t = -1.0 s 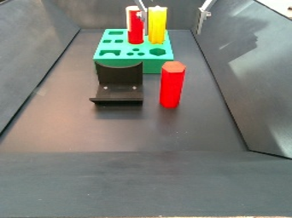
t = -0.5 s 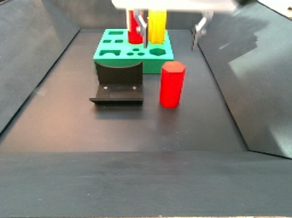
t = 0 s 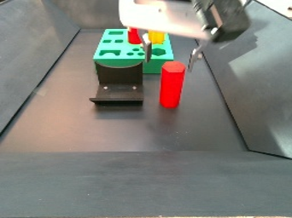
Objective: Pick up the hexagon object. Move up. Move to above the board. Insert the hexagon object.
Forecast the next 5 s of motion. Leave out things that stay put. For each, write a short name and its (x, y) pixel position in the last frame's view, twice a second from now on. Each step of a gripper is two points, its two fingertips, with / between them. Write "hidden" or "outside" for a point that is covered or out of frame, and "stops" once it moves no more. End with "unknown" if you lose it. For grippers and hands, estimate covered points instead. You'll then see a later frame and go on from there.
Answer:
red hexagonal prism: (172, 85) (172, 85) (171, 84) (174, 83) (177, 75) (181, 59) (188, 36) (196, 14) (201, 2) hidden hidden
gripper: (150, 61)/(187, 68) (156, 75)/(188, 86) (164, 77)/(178, 82) (167, 77)/(182, 81) (170, 72)/(185, 77) (172, 54)/(189, 58) (179, 29)/(198, 33) outside outside outside outside

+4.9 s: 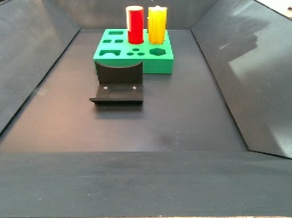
red hexagonal prism: hidden hidden hidden hidden hidden (158, 1) (157, 10) (158, 22) (159, 31) (158, 35) (158, 35)
gripper: outside outside outside outside outside outside (150, 1)/(164, 1) (150, 17)/(163, 16) (151, 25)/(165, 24) (150, 30)/(163, 29) (151, 31)/(164, 30)

